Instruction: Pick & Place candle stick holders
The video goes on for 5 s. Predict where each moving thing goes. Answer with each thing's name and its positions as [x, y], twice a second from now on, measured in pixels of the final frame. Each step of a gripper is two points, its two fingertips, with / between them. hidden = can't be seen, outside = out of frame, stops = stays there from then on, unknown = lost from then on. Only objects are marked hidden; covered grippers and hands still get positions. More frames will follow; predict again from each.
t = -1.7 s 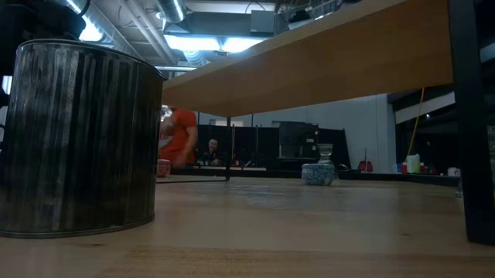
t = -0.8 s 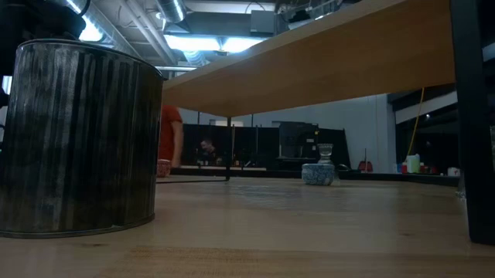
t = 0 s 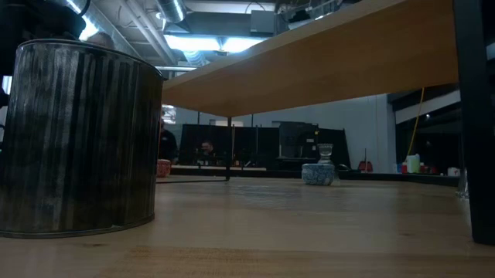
right black robot gripper: outside outside outside outside outside outside outside [359, 66]/[378, 63] [343, 78]/[367, 74] [332, 95]/[354, 89] [327, 109]/[342, 102]

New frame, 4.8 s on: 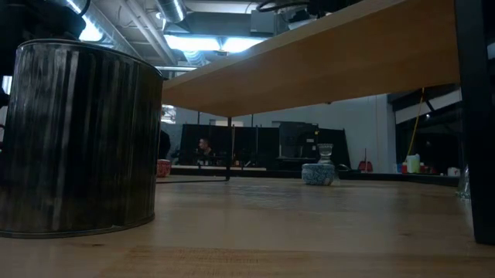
right black robot gripper: [328, 104]/[347, 96] [326, 115]/[336, 109] [334, 114]/[346, 105] [343, 114]/[356, 100] [370, 114]/[390, 102] [397, 115]/[424, 104] [413, 118]/[431, 112] [420, 120]/[426, 119] [423, 120]/[429, 117] [435, 111]/[440, 110] [435, 110]/[441, 109]

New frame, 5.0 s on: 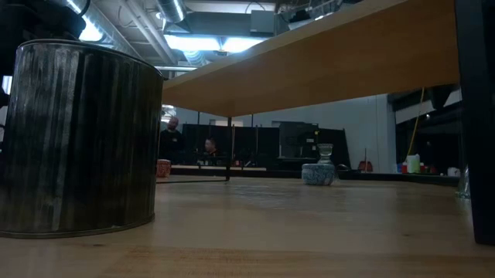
right black robot gripper: [435, 110]/[441, 109] [438, 114]/[444, 113] [440, 119]/[454, 117] [443, 124]/[468, 122] [444, 128]/[477, 126] [445, 130]/[481, 128] [447, 132]/[486, 130] [448, 133]/[487, 132] [450, 134]/[488, 133] [452, 135]/[488, 134] [455, 134]/[486, 133]

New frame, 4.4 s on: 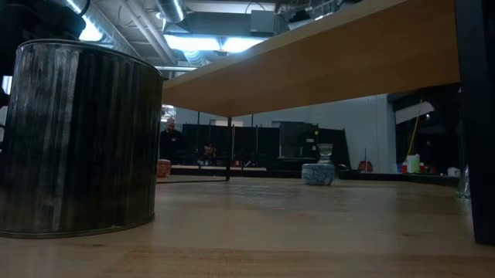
clear ribbed glass candlestick holder: [480, 163] [478, 163] [477, 162] [476, 162] [475, 162] [474, 161] [464, 135] [440, 101] [398, 82] [354, 74] hidden
right black robot gripper: [451, 135]/[488, 134] [455, 134]/[486, 133] [458, 134]/[485, 133] [462, 133]/[483, 132] [461, 132]/[483, 131] [461, 130]/[482, 130] [452, 104]/[473, 103] [430, 70]/[451, 69] [388, 53]/[408, 51] [345, 46]/[365, 45] [316, 41]/[336, 40]

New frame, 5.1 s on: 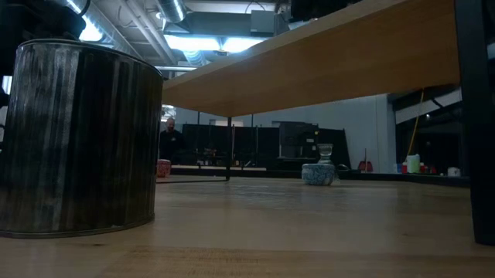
clear ribbed glass candlestick holder: hidden hidden [295, 54] [288, 48] [278, 49] [278, 46] [277, 44] [261, 34] [261, 24] [266, 12] [275, 16]
right black robot gripper: [311, 40]/[331, 39] [301, 36]/[321, 36] [292, 32]/[312, 32] [279, 22]/[300, 23] [270, 22]/[292, 24] [271, 18]/[293, 21] [272, 16]/[294, 21] [267, 3]/[288, 11] [270, 1]/[291, 4] [275, 0]/[295, 0] [279, 0]/[299, 0]

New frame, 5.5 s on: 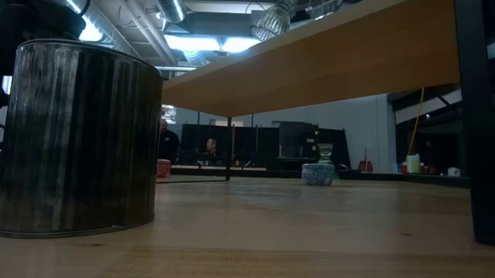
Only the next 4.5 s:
clear ribbed glass candlestick holder: [275, 16] [275, 16] [284, 25] [291, 38] [291, 45] [290, 47] [289, 48] [286, 48] stops
right black robot gripper: [280, 0]/[300, 0] [279, 0]/[300, 0] [287, 1]/[308, 5] [287, 10]/[309, 15] [280, 19]/[306, 21] [276, 20]/[306, 22] [274, 21]/[306, 23] [272, 21]/[303, 23] stops

